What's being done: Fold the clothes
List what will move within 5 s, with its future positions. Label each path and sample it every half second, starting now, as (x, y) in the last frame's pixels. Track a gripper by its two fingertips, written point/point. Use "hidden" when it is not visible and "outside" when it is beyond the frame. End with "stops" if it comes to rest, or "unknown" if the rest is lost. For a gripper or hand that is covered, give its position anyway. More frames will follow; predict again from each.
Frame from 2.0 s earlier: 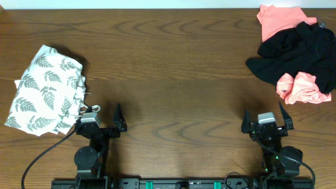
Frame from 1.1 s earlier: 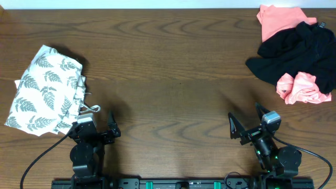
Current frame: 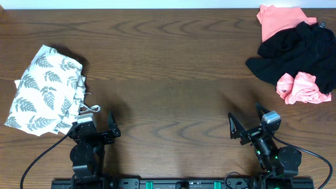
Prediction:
black garment: (289, 54) (289, 54) (289, 54) (289, 54) (289, 54) (289, 54) (289, 53) (302, 46) (275, 51) (218, 63) (186, 108)
robot's right gripper: (231, 114)/(255, 104) (230, 115)/(254, 106) (239, 98)/(266, 91) (257, 64)/(286, 70) (279, 53)/(302, 66) (305, 41)/(321, 57) (303, 55)/(304, 56) outside outside (214, 45)/(216, 44) (221, 53)/(225, 52)

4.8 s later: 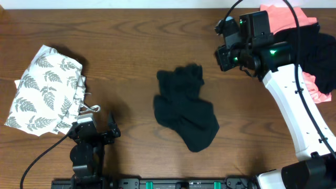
black garment: (187, 108) (186, 109) (185, 107) (214, 82) (198, 74) (185, 84) (193, 84) (190, 83) (183, 76) (201, 67) (227, 60)
robot's right gripper: (219, 53)/(221, 52) (191, 72)/(205, 67) (189, 96)/(190, 96) (230, 46)/(230, 46) (201, 53)/(201, 53) (224, 62)/(237, 57) (191, 75)/(204, 70) (179, 84)/(183, 82) (173, 58)/(173, 58) (233, 41)/(233, 41) (211, 33)/(211, 33)

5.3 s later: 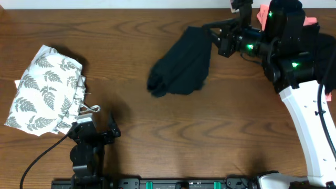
black garment: (183, 64) (192, 89) (192, 89) (192, 87) (193, 85) (199, 82) (209, 80) (216, 82) (214, 85) (218, 85) (224, 86)
robot's left gripper: (83, 118)/(110, 112) (91, 117)/(115, 111) (98, 116)/(121, 111) (101, 117)/(121, 112) (101, 117)/(121, 112) (101, 117)/(121, 112) (101, 117)/(121, 112) (101, 117)/(121, 112) (101, 118)/(122, 112) stops
robot's right gripper: (203, 27)/(203, 27) (215, 40)/(229, 39) (189, 79)/(199, 74) (198, 87)/(202, 85) (205, 63)/(205, 63) (216, 34)/(216, 34) (257, 26)/(257, 26) (257, 45)/(285, 38) (264, 60)/(287, 57) (280, 59)/(314, 62) (210, 66)/(230, 62)

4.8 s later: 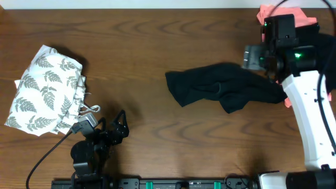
black garment: (223, 86) (225, 86) (226, 87) (215, 81) (199, 77) (197, 78) (193, 82) stops
robot's left gripper: (104, 118)/(122, 112) (104, 118)/(123, 112) (104, 118)/(122, 112) (104, 118)/(122, 112) (104, 118)/(122, 112) (105, 118)/(124, 112) (108, 118)/(126, 113) (109, 118)/(127, 113) (111, 115)/(129, 111) (112, 118)/(130, 114) (112, 118)/(130, 114)
robot's right gripper: (242, 56)/(267, 57) (192, 89)/(206, 83) (190, 93)/(194, 90) (187, 75)/(187, 75) (188, 36)/(188, 36) (188, 36)/(188, 36) (177, 8)/(180, 7) (178, 41)/(195, 35) (186, 64)/(200, 60) (196, 66)/(197, 66) (196, 13)/(198, 12)

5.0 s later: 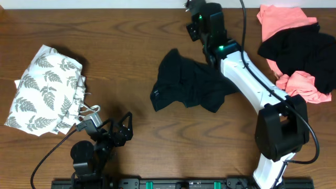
black garment: (192, 82) (192, 82) (194, 80) (195, 78) (198, 78) (199, 78) (200, 78) (200, 78) (195, 78) (191, 81) (188, 82)
robot's left gripper: (112, 118)/(130, 114) (112, 118)/(130, 114) (104, 96)/(126, 90) (131, 76)/(146, 76) (155, 82)/(171, 85) (163, 74)/(178, 81) (169, 65)/(184, 74) (174, 69)/(182, 75) (167, 64)/(168, 64) (142, 57)/(143, 57) (135, 59)/(136, 59)
robot's right gripper: (196, 13)/(198, 12) (189, 63)/(203, 56) (193, 70)/(195, 69) (203, 44)/(204, 44) (210, 43)/(211, 43) (203, 53)/(222, 50) (211, 58)/(230, 61) (212, 58)/(230, 61) (212, 59)/(230, 61) (215, 65)/(233, 64) (201, 76)/(215, 73)

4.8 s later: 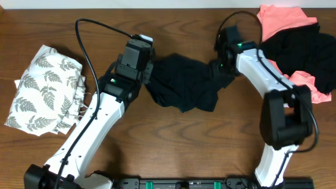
black garment: (188, 82) (187, 82) (188, 78) (194, 63) (196, 58) (187, 63) (186, 72) (187, 78) stops
robot's left gripper: (135, 59)/(136, 59) (135, 59)/(136, 59) (134, 58)/(135, 59) (132, 58)/(133, 58) (130, 57)/(131, 58) (107, 50)/(108, 51) (108, 50)/(109, 50) (105, 45)/(122, 48) (107, 56)/(128, 59) (123, 62)/(142, 65) (139, 77)/(155, 80)
robot's right gripper: (211, 75)/(226, 73) (193, 73)/(205, 69) (222, 61)/(222, 61) (249, 19)/(249, 19) (247, 31)/(247, 31) (271, 26)/(271, 26) (260, 38)/(260, 38) (234, 43)/(254, 38) (232, 57)/(248, 55) (213, 63)/(225, 60) (229, 55)/(229, 55)

